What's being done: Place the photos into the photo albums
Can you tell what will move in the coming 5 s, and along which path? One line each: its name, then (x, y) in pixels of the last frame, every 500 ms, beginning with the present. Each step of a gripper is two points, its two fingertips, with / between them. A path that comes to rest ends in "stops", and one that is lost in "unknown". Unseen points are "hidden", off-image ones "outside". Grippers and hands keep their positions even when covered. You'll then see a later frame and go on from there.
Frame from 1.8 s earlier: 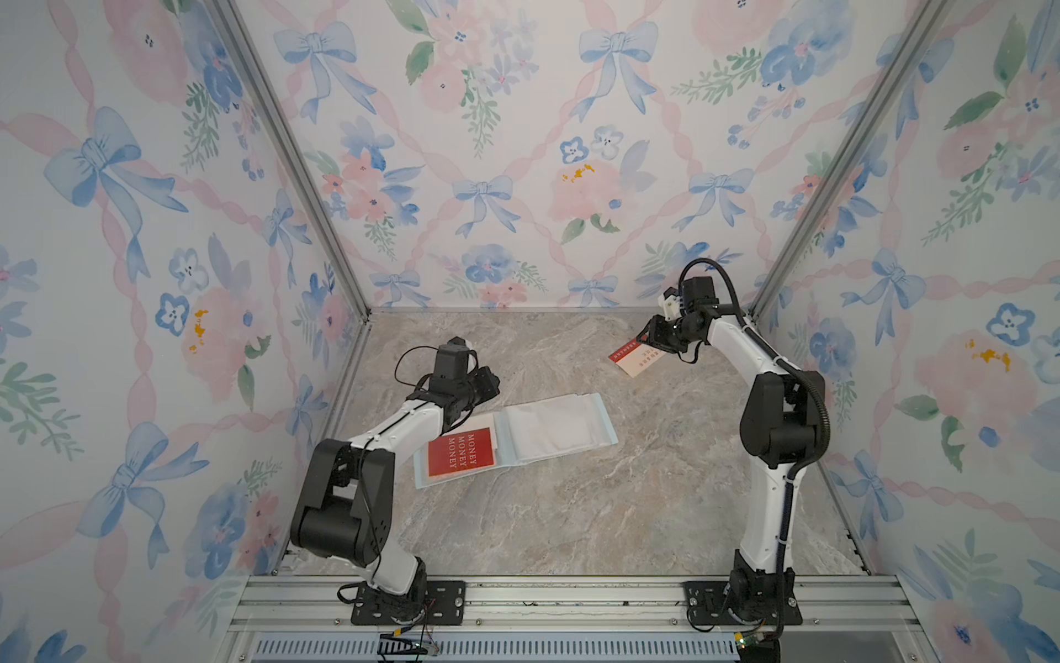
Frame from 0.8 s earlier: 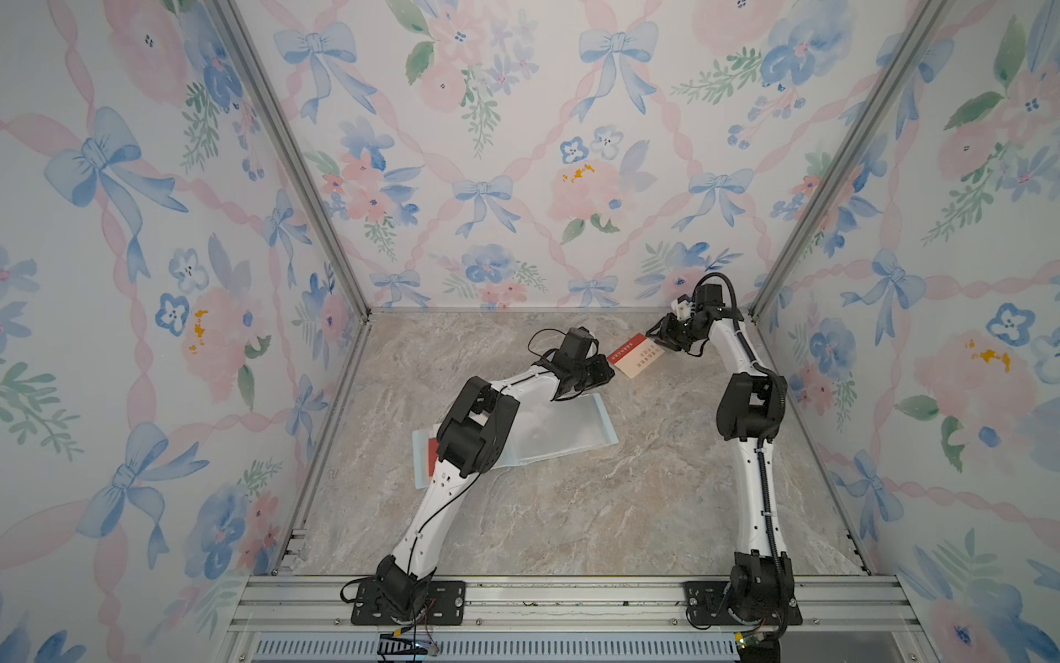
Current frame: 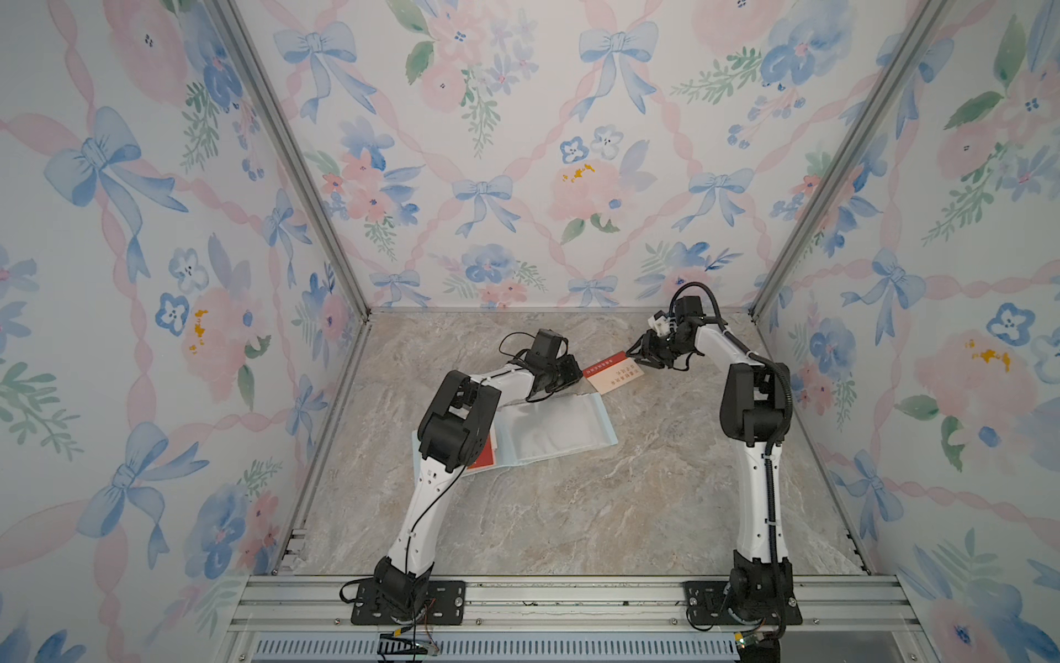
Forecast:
robot's left gripper: (612, 373)/(615, 372) (580, 375)/(584, 373) (579, 377)/(583, 375) (577, 370)/(581, 368) (584, 392)/(589, 390) (587, 389)/(592, 387) stops
robot's right gripper: (646, 335)/(654, 341) (628, 354)/(636, 360) (629, 356)/(637, 362) (632, 348)/(640, 353) (625, 354)/(636, 360) (621, 355)/(632, 360) (616, 356)/(626, 362) (614, 356)/(622, 363) (613, 351)/(618, 357) (613, 357)/(617, 360) (615, 363)/(615, 364)

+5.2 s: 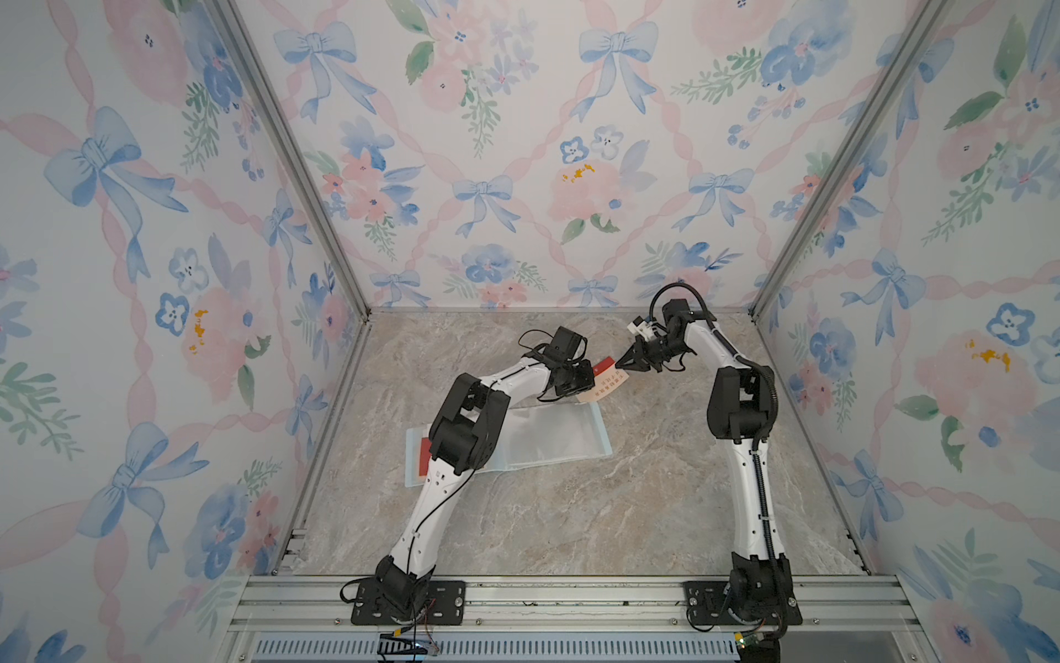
cream photo card with red stripe: (601, 380) (606, 360) (606, 335) (597, 320) (587, 320) (582, 328) (578, 337) (565, 352) (527, 387) (473, 415) (464, 434)
robot's left gripper: (590, 385)/(595, 383) (568, 343)/(579, 339) (539, 367)/(550, 360) (545, 349)/(553, 344) (563, 332)/(569, 327) (566, 329)/(567, 329) (556, 342)/(556, 342) (547, 356)/(547, 356) (512, 388)/(512, 388) (464, 425)/(465, 425) (450, 437)/(450, 437)
robot's right gripper: (616, 367)/(616, 367) (626, 343)/(626, 343) (630, 323)/(630, 323) (633, 299)/(633, 300) (614, 312)/(614, 313) (612, 313)/(612, 313) (603, 323)/(604, 323) (603, 339)/(605, 341) (603, 352)/(607, 356) (600, 362)/(605, 366) (600, 362)/(604, 366)

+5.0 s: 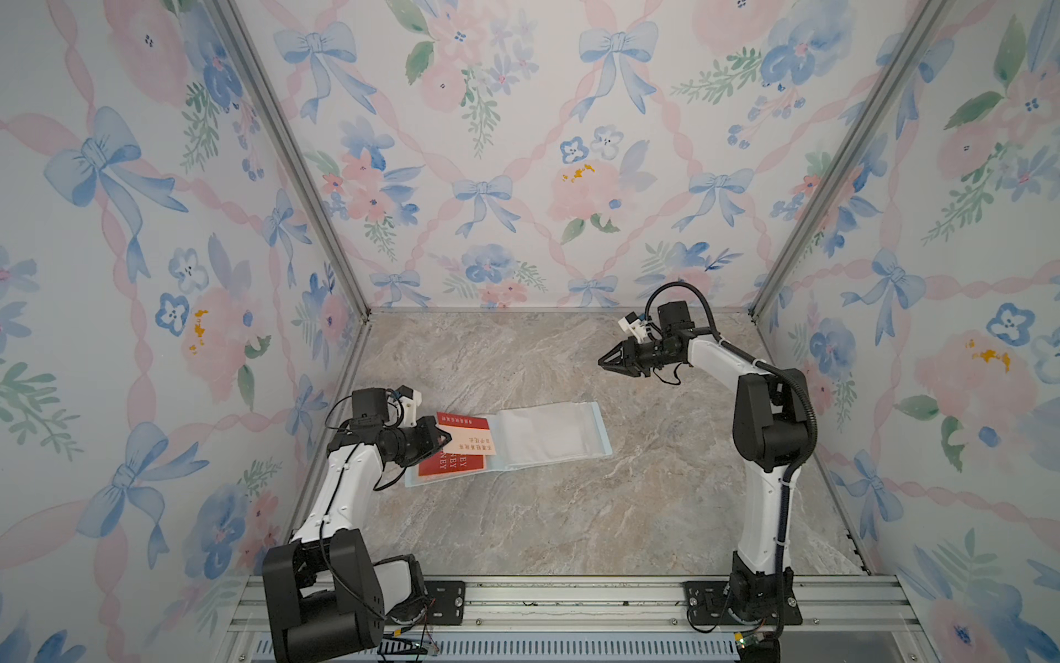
cream photo card with red stripe: (464, 434) (469, 427) (471, 428) (474, 434) (479, 436) (484, 439) (490, 433) (506, 435) (520, 436) (530, 437) (531, 436)
robot's left gripper: (450, 437)/(450, 437) (455, 430)/(455, 430) (457, 430)/(457, 430) (460, 437)/(460, 436) (463, 438)/(463, 437) (466, 443)/(466, 443) (472, 437)/(472, 437) (489, 442)/(489, 441) (501, 442)/(501, 442) (513, 444)/(513, 443) (508, 442)/(514, 438)

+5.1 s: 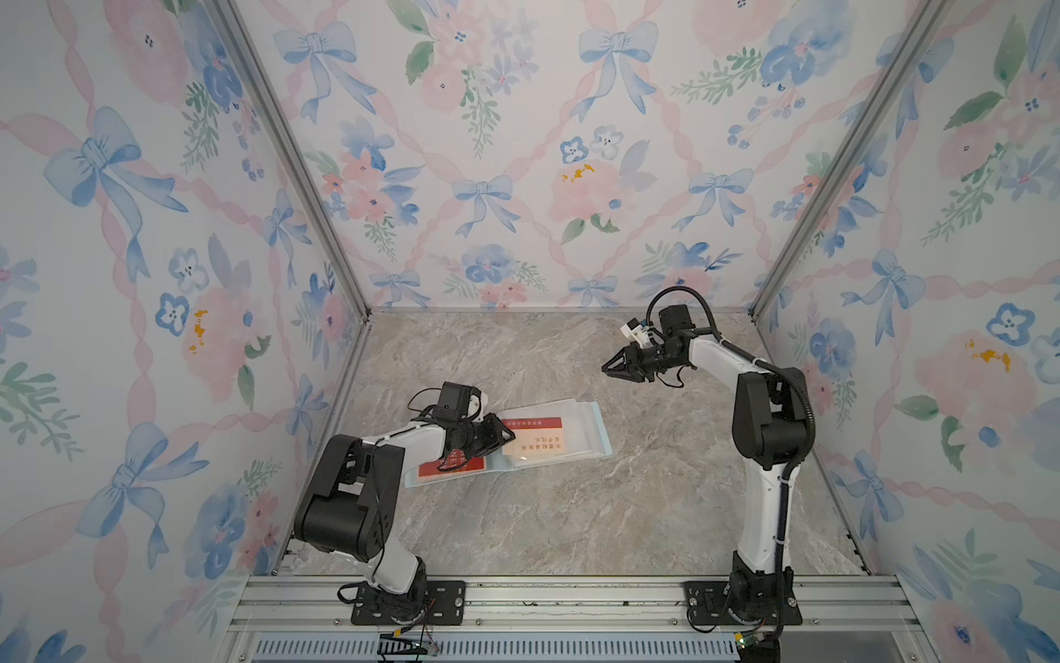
cream photo card with red stripe: (532, 436) (530, 436) (530, 436) (530, 436) (533, 435) (535, 435) (540, 434) (563, 422) (588, 407) stops
light blue photo album: (507, 441) (507, 441) (507, 441) (507, 441) (507, 441) (508, 441) (512, 440) (533, 428) (558, 413) stops
robot's left gripper: (506, 442)/(514, 437) (487, 436)/(501, 426) (434, 430)/(447, 417) (395, 457)/(406, 439) (395, 463)/(405, 445) (405, 457)/(415, 440) (405, 456)/(416, 439) (410, 453)/(420, 437) (448, 435)/(461, 422) (463, 429)/(476, 417) (464, 429)/(476, 417)
robot's right gripper: (604, 369)/(609, 373) (603, 372)/(609, 376) (546, 387)/(553, 387) (482, 430)/(489, 427) (491, 446)/(499, 441) (495, 444)/(503, 440) (489, 452)/(497, 447) (515, 439)/(523, 435) (544, 417)/(552, 414) (559, 385)/(569, 385) (526, 430)/(540, 437)

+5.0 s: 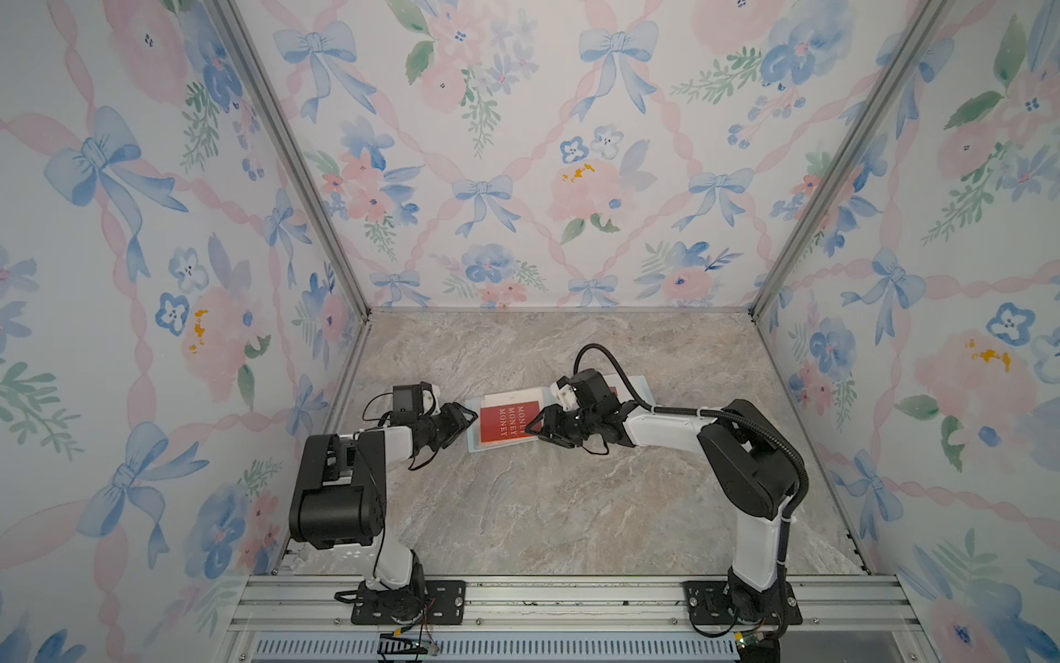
cream photo card with red stripe: (590, 404) (590, 404) (590, 404) (590, 404) (590, 404) (590, 404) (591, 403) (604, 400) (610, 398) (616, 400) (623, 402)
light blue photo album: (561, 411) (561, 411) (561, 411) (561, 411) (561, 411) (561, 409) (561, 404) (576, 396) (588, 388) (602, 387) (617, 388)
robot's left gripper: (464, 429)/(476, 417) (464, 434)/(476, 423) (465, 438)/(476, 427) (460, 441)/(473, 429) (443, 437)/(455, 424) (434, 447)/(446, 433) (461, 436)/(473, 424) (491, 416)/(501, 405) (516, 388)/(526, 377) (537, 370)/(547, 361) (581, 375)/(593, 368)
robot's right gripper: (527, 430)/(540, 437) (511, 443)/(524, 452) (512, 435)/(521, 446) (505, 429)/(511, 440) (504, 427)/(509, 437) (510, 423)/(512, 429) (511, 420)/(512, 422) (512, 419)/(513, 422) (517, 415)/(519, 421) (601, 370)/(606, 377) (675, 381)/(681, 391)

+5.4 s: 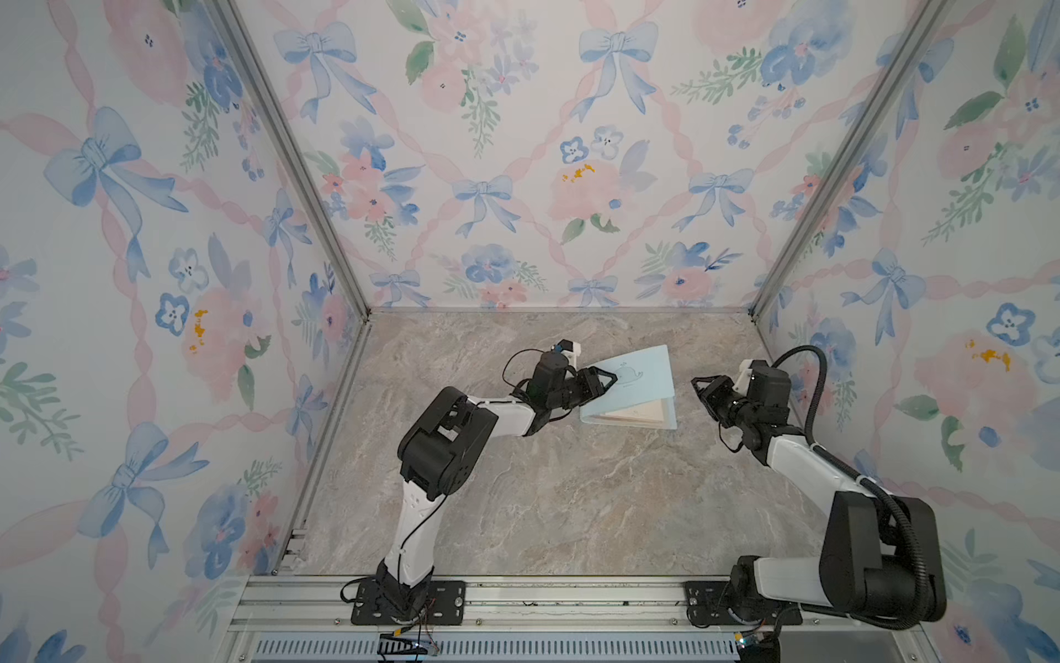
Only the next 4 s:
robot's left gripper: (604, 385)/(617, 378) (587, 372)/(600, 365) (575, 369)/(589, 362) (535, 365)/(550, 357) (484, 368)/(500, 359) (447, 385)/(464, 375) (420, 396)/(440, 383) (398, 398)/(420, 382) (389, 403)/(412, 385)
robot's right gripper: (693, 381)/(700, 390) (693, 379)/(700, 387) (693, 376)/(702, 384) (668, 346)/(680, 349) (613, 343)/(625, 344) (633, 378)/(646, 379) (639, 380)/(652, 380) (648, 373)/(661, 372) (668, 371)/(682, 369)

